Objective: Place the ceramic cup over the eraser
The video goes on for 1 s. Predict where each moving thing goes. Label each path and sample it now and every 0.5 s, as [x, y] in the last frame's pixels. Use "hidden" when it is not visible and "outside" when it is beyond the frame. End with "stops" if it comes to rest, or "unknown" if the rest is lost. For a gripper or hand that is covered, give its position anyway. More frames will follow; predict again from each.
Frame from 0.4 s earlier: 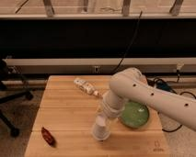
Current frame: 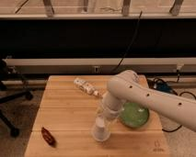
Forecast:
white ceramic cup: [101, 131] [102, 133] [106, 137]

